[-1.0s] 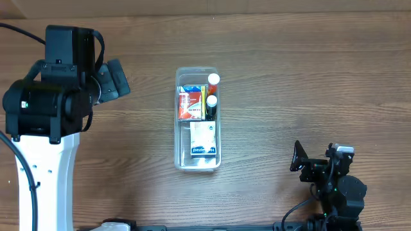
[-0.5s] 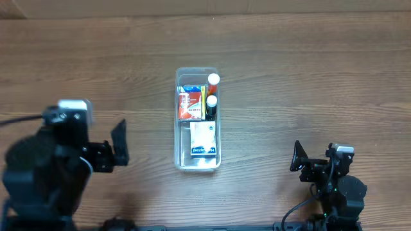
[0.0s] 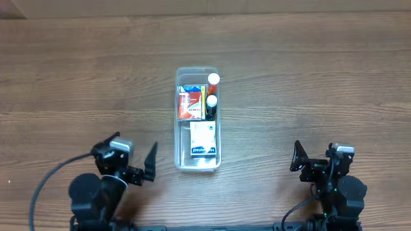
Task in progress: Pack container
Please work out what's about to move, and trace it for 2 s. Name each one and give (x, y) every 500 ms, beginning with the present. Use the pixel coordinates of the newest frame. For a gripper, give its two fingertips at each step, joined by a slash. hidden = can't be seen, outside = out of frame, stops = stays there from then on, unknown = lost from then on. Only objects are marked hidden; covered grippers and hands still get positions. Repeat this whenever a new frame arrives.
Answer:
robot's left gripper: (120, 134)/(155, 144) (128, 136)/(161, 148) stops

